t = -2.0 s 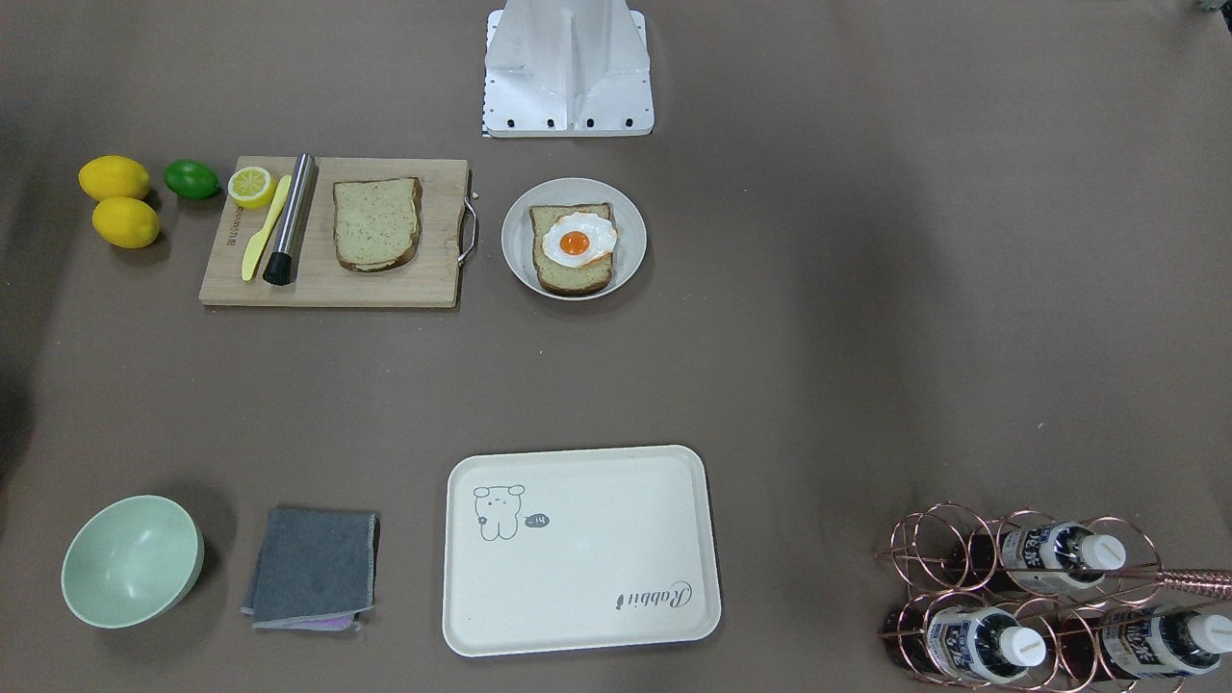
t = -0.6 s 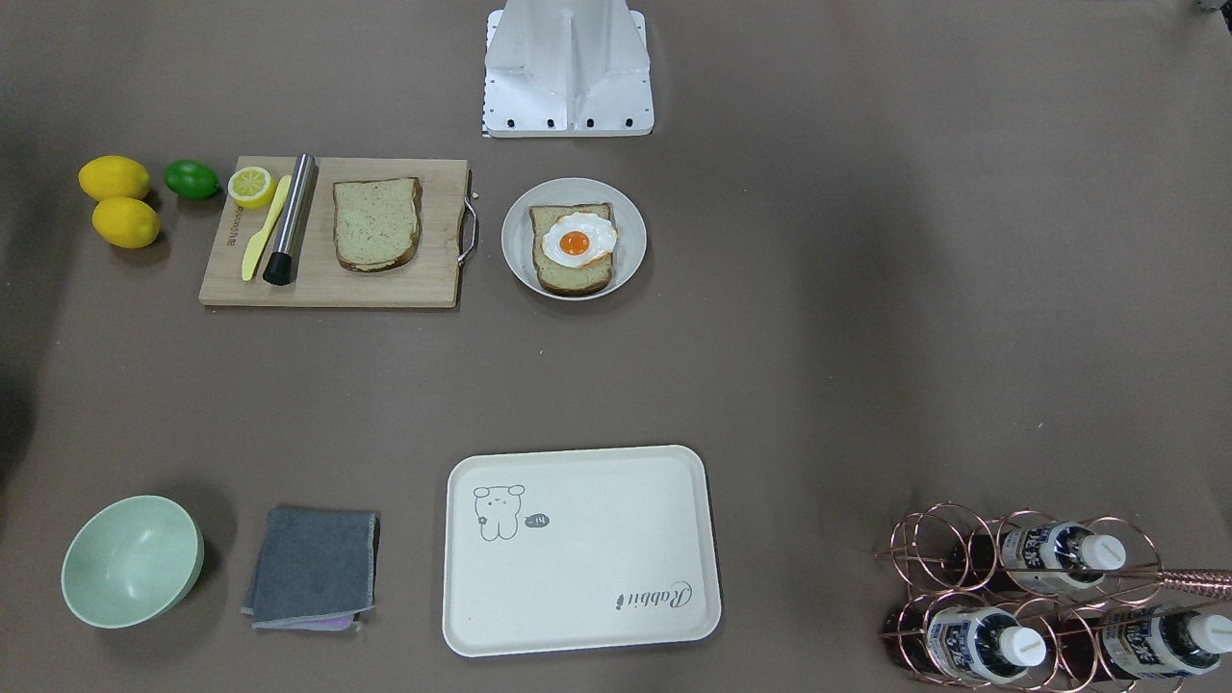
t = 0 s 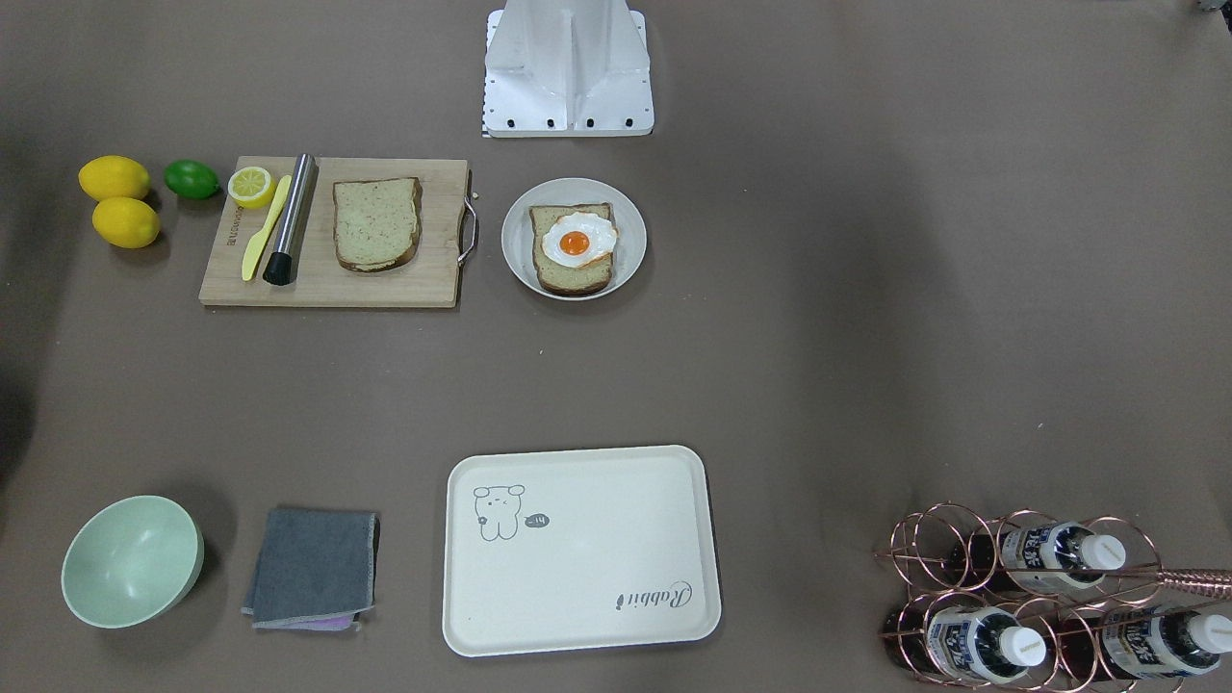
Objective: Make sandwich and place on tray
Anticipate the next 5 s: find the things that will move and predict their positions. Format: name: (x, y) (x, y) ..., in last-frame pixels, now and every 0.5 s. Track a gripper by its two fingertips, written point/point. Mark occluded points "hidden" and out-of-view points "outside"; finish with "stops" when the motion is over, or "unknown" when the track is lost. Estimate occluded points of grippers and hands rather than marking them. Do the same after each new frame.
robot's left gripper: outside outside outside outside outside outside outside outside (1222, 299)/(1144, 284) (1070, 307)/(1003, 294) (1033, 309)/(968, 297)
robot's right gripper: outside outside outside outside outside outside outside outside outside (78, 275)/(7, 303) (206, 261)/(144, 290)

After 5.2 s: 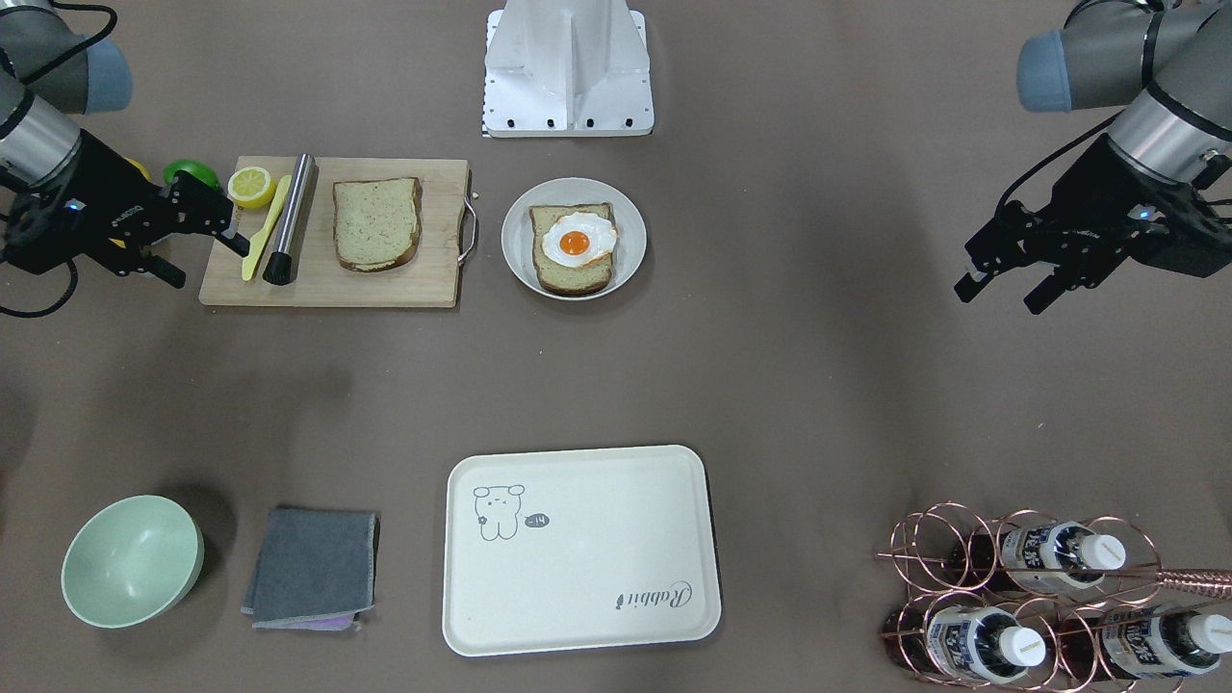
plain bread slice: (377, 223) (377, 223) (377, 223) (377, 223) (377, 223) (382, 220) (395, 212) (409, 204) (451, 201) (513, 202) (544, 213)
robot's right gripper: (246, 253)/(185, 281) (338, 230)/(281, 256) (370, 215)/(322, 237) (363, 215)/(320, 233) (367, 217)/(332, 231) (363, 218)/(330, 231) (360, 224)/(346, 229) (373, 210)/(368, 212) (406, 190)/(402, 193) (480, 199)/(477, 200) (524, 212)/(522, 213)

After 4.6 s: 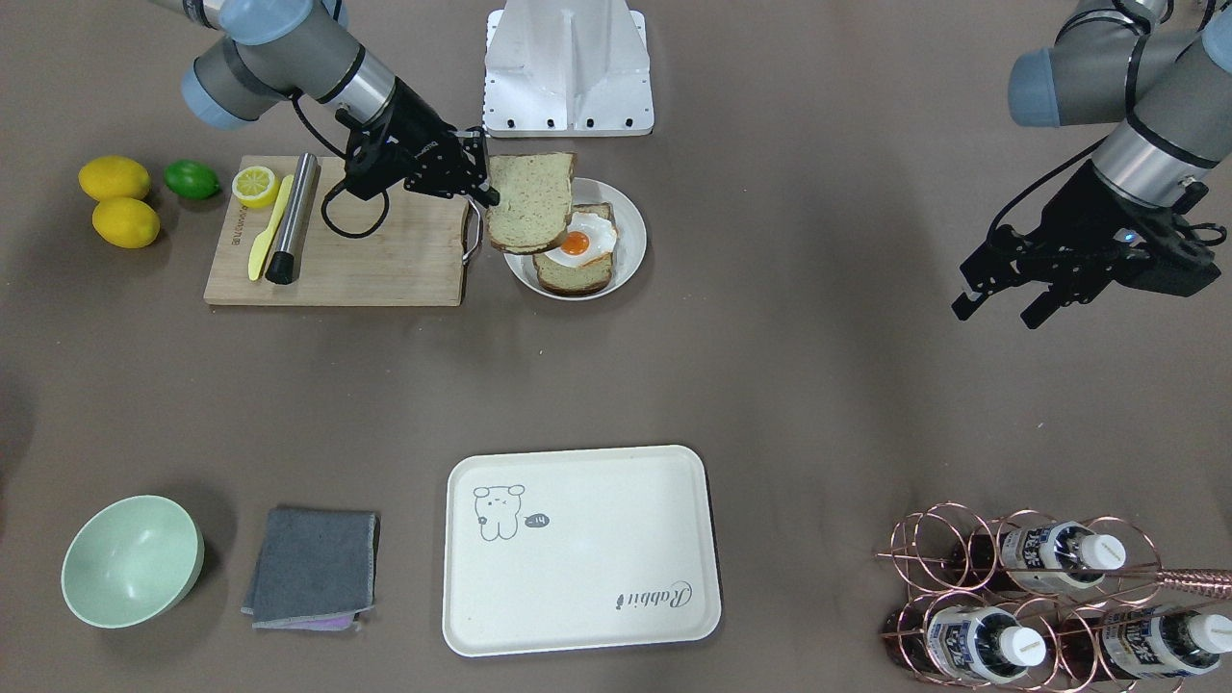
plain bread slice: (529, 202) (549, 216) (569, 231) stops
robot's left gripper: (1023, 323)/(959, 315) (1024, 332)/(961, 323) (1024, 333)/(961, 324) (1022, 332)/(959, 323) (989, 326)/(928, 317) (884, 314)/(827, 306) (774, 290)/(722, 282) (694, 262)/(655, 255) (664, 247)/(633, 241) (659, 248)/(634, 244) (650, 241)/(629, 237)
robot's right gripper: (494, 203)/(492, 205) (529, 216)/(527, 217) (537, 230)/(534, 232) (548, 229)/(533, 235) (559, 215)/(505, 237) (526, 234)/(467, 252) (485, 263)/(424, 278) (464, 282)/(401, 295) (457, 288)/(395, 301) stops

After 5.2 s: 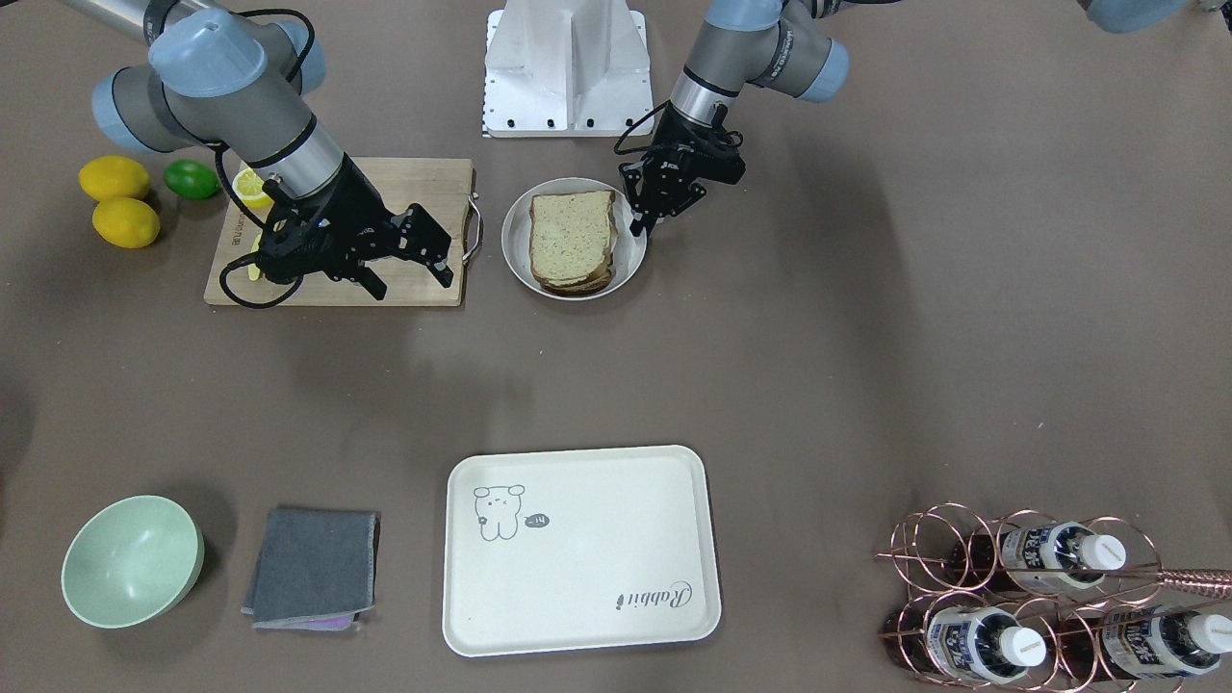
plain bread slice: (572, 237) (569, 243) (565, 249) (563, 305) (560, 404) (560, 499) (579, 542) (587, 560) (583, 556) stops
round white plate: (574, 239) (571, 245) (569, 251) (566, 305) (563, 401) (562, 494) (583, 536) (591, 555) stops
bread slice with fried egg: (574, 248) (571, 255) (569, 261) (567, 314) (564, 410) (563, 501) (582, 541) (589, 558) (585, 554) stops
robot's left gripper: (645, 238)/(630, 235) (635, 234)/(633, 233) (635, 234)/(634, 234) (646, 275)/(644, 275) (640, 353)/(638, 354) (637, 446)/(635, 446) (656, 497)/(654, 498) (656, 501)/(655, 502) (657, 494)/(646, 502) (670, 495)/(644, 512) (719, 471)/(672, 496)
robot's right gripper: (447, 284)/(386, 296) (446, 282)/(385, 293) (447, 280)/(385, 292) (433, 279)/(372, 291) (394, 288)/(331, 302) (382, 295)/(318, 309) (383, 301)/(319, 315) (378, 311)/(314, 325) (376, 316)/(311, 330) (372, 321)/(306, 335) (359, 325)/(293, 338)

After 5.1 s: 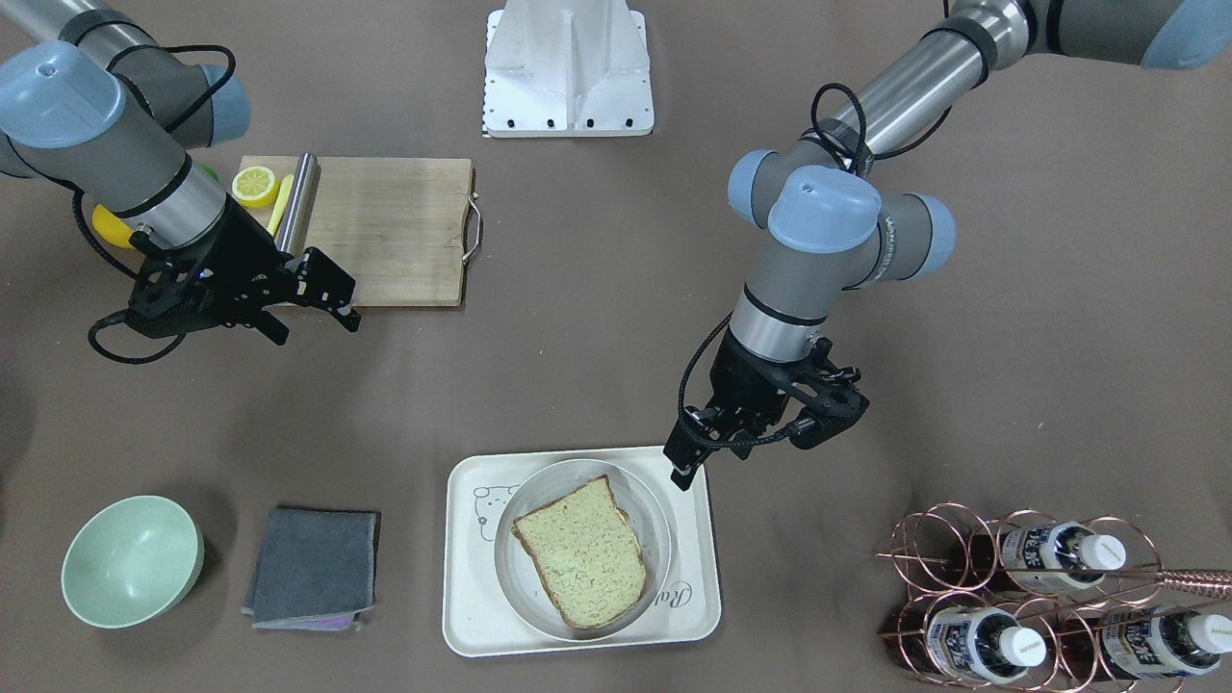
robot's left gripper: (736, 458)/(681, 485) (830, 387)/(768, 409) (1026, 359)/(942, 379) outside/(1218, 358) outside outside outside outside outside stops
robot's right gripper: (354, 327)/(288, 339) (267, 352)/(189, 361) (66, 376)/outside outside outside outside outside stops

